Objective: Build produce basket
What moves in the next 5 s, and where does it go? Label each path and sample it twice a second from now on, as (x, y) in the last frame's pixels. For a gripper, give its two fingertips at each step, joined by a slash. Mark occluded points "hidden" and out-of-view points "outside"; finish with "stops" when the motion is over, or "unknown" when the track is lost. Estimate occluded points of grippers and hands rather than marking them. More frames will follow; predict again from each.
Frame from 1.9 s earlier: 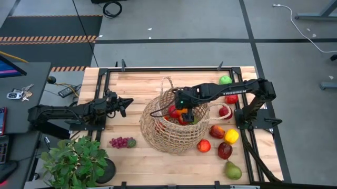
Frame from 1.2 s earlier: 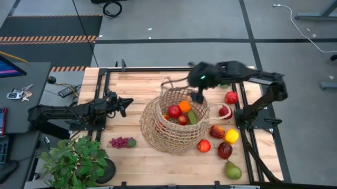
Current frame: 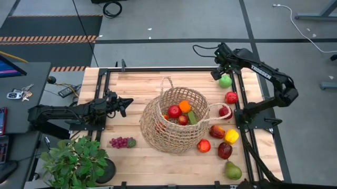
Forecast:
green apple: (225, 81) (225, 82) (224, 82) (219, 85) (215, 88) (212, 89) (210, 87) (206, 81) (202, 74) (197, 66) (194, 67)
robot's right gripper: (216, 75)/(228, 69) (217, 80)/(229, 75) (217, 83)/(229, 79) (208, 86)/(219, 82) (205, 90)/(216, 85) (205, 91)/(215, 86) (204, 89)/(213, 84) (198, 81)/(206, 76) (192, 65)/(199, 61) (193, 64)/(197, 59) (194, 70)/(194, 61)

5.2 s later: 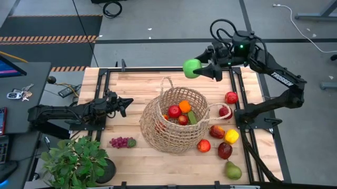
green apple: (192, 68) (195, 68) (199, 67) (199, 70) (193, 77) (181, 89) (178, 102) (179, 110) (182, 116) (183, 120) (182, 117)
robot's right gripper: (193, 72)/(191, 62) (198, 69)/(191, 57) (213, 67)/(200, 52) (208, 74)/(193, 62) (200, 79)/(188, 68) (180, 95)/(179, 86) (175, 106)/(176, 96) (178, 114)/(178, 102) (181, 123)/(180, 110) (183, 127)/(180, 113) (181, 124)/(179, 110)

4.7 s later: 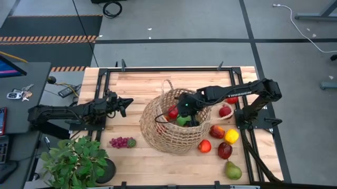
green apple: (183, 120) (182, 115) (181, 110) (180, 110) (180, 110) (182, 104) (184, 101) (187, 97) (184, 119) (185, 137) (188, 137)
robot's left gripper: (133, 99)/(133, 100) (133, 99)/(133, 100) (133, 99)/(133, 100) (133, 97)/(133, 98) (128, 85)/(127, 85) (143, 81)/(143, 81) (165, 77)/(165, 77) (181, 88)/(181, 88) (182, 98)/(182, 98) (175, 86)/(175, 86) (158, 88)/(158, 88)
robot's right gripper: (184, 126)/(181, 112) (181, 122)/(179, 109) (180, 117)/(179, 103) (180, 118)/(178, 103) (180, 117)/(178, 103) (181, 112)/(181, 98) (186, 106)/(186, 91) (185, 104)/(186, 90) (184, 104)/(185, 90) (193, 90)/(195, 78) (211, 105)/(207, 93)

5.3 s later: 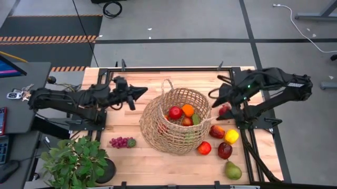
red-orange peach: (204, 148) (204, 148) (204, 148) (204, 148) (203, 149) (201, 152) (202, 153) (202, 153) (202, 153) (202, 153) (202, 160)
robot's left gripper: (147, 88)/(147, 88) (136, 92)/(136, 92) (132, 99)/(132, 99) (134, 109)/(134, 109) stops
robot's right gripper: (216, 120)/(212, 108) (224, 144)/(220, 131) (218, 154)/(219, 140) (207, 163)/(212, 151) (203, 154)/(208, 143) (200, 154)/(205, 141) (200, 158)/(204, 144) (203, 162)/(201, 146) (203, 163)/(199, 148) (204, 159)/(200, 147) (204, 169)/(200, 157)

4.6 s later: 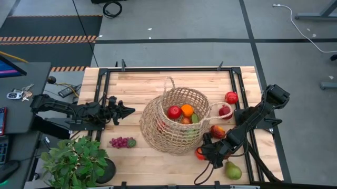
red-orange peach: (202, 153) (202, 162) (196, 161) (185, 136) (183, 109) (186, 99) (185, 96) (180, 100) (177, 106) (178, 113) (181, 117)
robot's right gripper: (204, 159)/(201, 148) (205, 170)/(202, 158) (198, 170)/(195, 157) (185, 142)/(181, 130) (185, 115)/(183, 103) (186, 105)/(186, 92) (190, 103)/(184, 90) (182, 107)/(175, 96) (180, 112)/(174, 103) (183, 120)/(177, 112) (184, 120)/(180, 110)

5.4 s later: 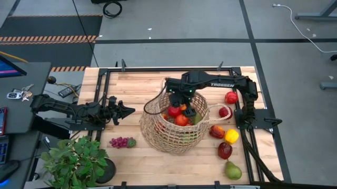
green apple: (186, 137) (185, 137) (181, 136) (167, 128) (168, 128) (172, 129) stops
red-orange peach: (182, 120) (183, 119) (181, 117) (171, 110) stops
woven basket: (175, 120) (175, 120) (173, 119) (167, 113) stops
robot's left gripper: (135, 110)/(135, 110) (135, 110)/(135, 110) (135, 110)/(135, 110) (135, 110)/(135, 110) (135, 110)/(135, 110) (135, 110)/(135, 110) (135, 109)/(135, 109) (132, 111)/(132, 112) (129, 112)/(129, 112) stops
robot's right gripper: (183, 116)/(179, 104) (171, 94)/(169, 79) (152, 72)/(153, 56) (148, 76)/(148, 61) (159, 86)/(160, 71) (184, 84)/(189, 70) (203, 76)/(211, 64) (207, 90)/(214, 76) (209, 112)/(216, 99) (206, 135)/(212, 122) (213, 143)/(220, 130)

